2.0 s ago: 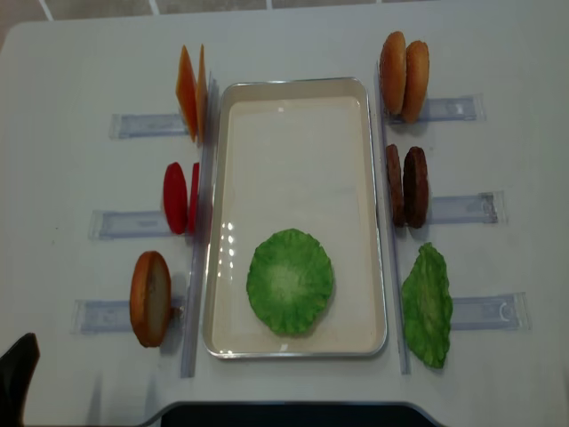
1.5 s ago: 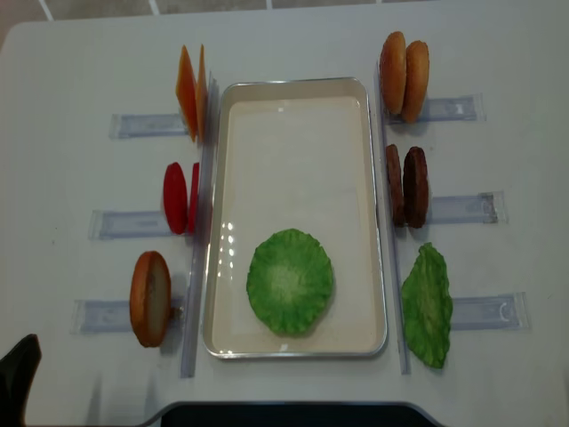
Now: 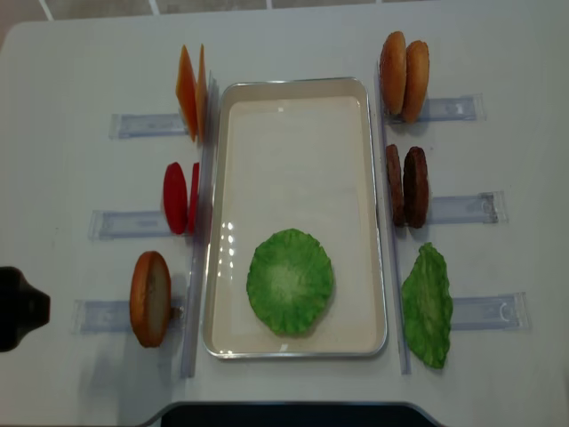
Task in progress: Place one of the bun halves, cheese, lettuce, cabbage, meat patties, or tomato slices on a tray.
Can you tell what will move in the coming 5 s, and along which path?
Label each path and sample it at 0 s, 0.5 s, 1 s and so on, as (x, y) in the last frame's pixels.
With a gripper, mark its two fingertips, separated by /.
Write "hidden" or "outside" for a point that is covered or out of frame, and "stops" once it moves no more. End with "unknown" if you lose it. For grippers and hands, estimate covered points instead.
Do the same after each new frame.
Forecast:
black robot gripper: (0, 326)/(46, 320) (0, 251)/(48, 245) (11, 190)/(61, 184) (23, 175)/(71, 170) (40, 170)/(87, 165) (94, 171)/(141, 168) (149, 177)/(195, 176) (171, 188)/(215, 188) (175, 197)/(215, 199) (176, 203)/(207, 205) (177, 204)/(195, 206)

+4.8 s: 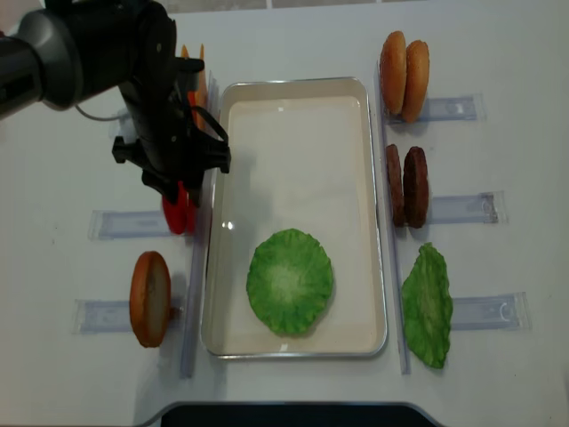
red tomato slice: (194, 197) (190, 199) (183, 209) (191, 188) (198, 167) (220, 168) (252, 183) (281, 213) (294, 249) (301, 261) (305, 266)
black robot gripper: (175, 204)/(197, 206) (182, 204)/(190, 205) (177, 214)/(184, 215) (182, 194)/(190, 195) (188, 174)/(196, 174) (209, 175)/(217, 175) (240, 192)/(248, 190) (268, 223)/(276, 220) (280, 261)/(288, 258) (288, 273)/(296, 269) (291, 277)/(299, 273)

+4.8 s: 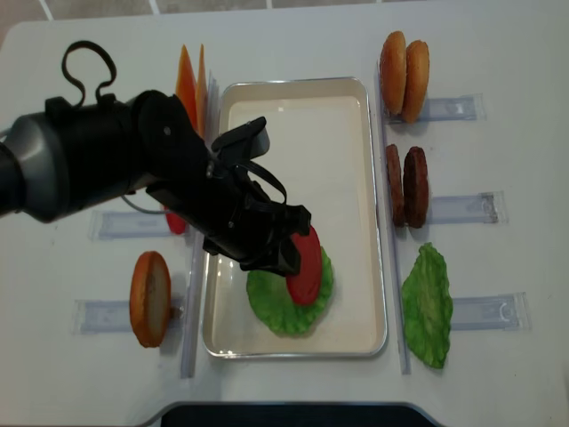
red tomato slice: (304, 265) (305, 268) (307, 270) (307, 272) (306, 273) (302, 276) (300, 276) (292, 285) stops
black robot gripper: (291, 276)/(299, 272) (292, 278)/(300, 275) (293, 281)/(301, 277) (293, 283)/(302, 280) (289, 285)/(304, 281) (281, 289)/(308, 284) (270, 289)/(298, 286) (246, 280)/(275, 279) (211, 232)/(245, 236) (176, 185)/(214, 194) (136, 160)/(175, 163)

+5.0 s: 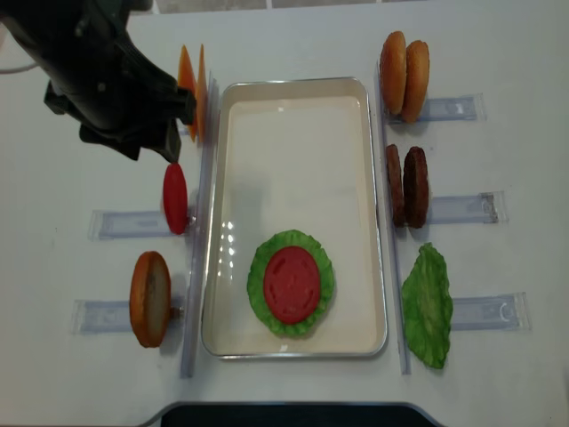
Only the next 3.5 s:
black robot gripper: (136, 160)/(175, 163) (78, 144)/(117, 141) (30, 141)/(71, 137) (4, 145)/(45, 140) (0, 187)/(22, 180) (0, 267)/(4, 260) outside outside

